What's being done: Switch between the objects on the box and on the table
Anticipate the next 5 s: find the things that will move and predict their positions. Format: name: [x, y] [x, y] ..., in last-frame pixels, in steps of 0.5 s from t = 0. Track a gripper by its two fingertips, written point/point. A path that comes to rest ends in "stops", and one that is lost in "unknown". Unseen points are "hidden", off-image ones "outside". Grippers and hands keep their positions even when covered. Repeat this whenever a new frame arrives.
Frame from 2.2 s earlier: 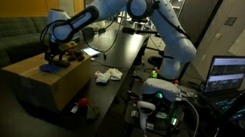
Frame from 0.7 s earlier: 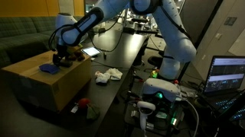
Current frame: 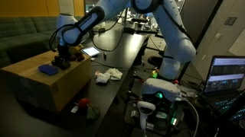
black rectangular block: [61, 64] [62, 62] [67, 64] [81, 71] [92, 81] [95, 88] [94, 97] [93, 100] stops
gripper: [66, 64]/[61, 67] [66, 62]/[62, 65] [72, 64]/[68, 67] [85, 70]/[82, 74] [96, 78]/[94, 83] [98, 87]/[96, 92] [98, 91]/[95, 96] [97, 89]/[92, 96] [92, 90]/[86, 98] [89, 95]/[83, 103] [88, 99]/[82, 107]

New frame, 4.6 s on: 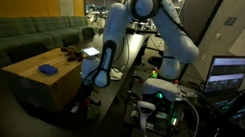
red plush radish with green leaves: [89, 109] [89, 109] [89, 109] [89, 109] [88, 110] [91, 102] [90, 88] [80, 70] [68, 59] [61, 59] [59, 60]
gripper: [89, 96]/[83, 104] [88, 100]/[82, 108] [87, 102]/[82, 108] [85, 104]/[84, 106] [85, 104]/[84, 106] [88, 97]/[87, 98] [89, 83]/[88, 83] [79, 63]/[78, 63] [68, 51]/[66, 51] [61, 51]/[60, 51] [58, 53]/[57, 54]

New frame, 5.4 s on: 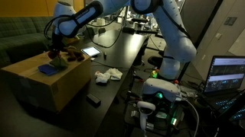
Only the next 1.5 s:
gripper: [58, 53]/[54, 55] [60, 48]/[50, 51] [78, 47]/[70, 50] [102, 49]/[95, 51]

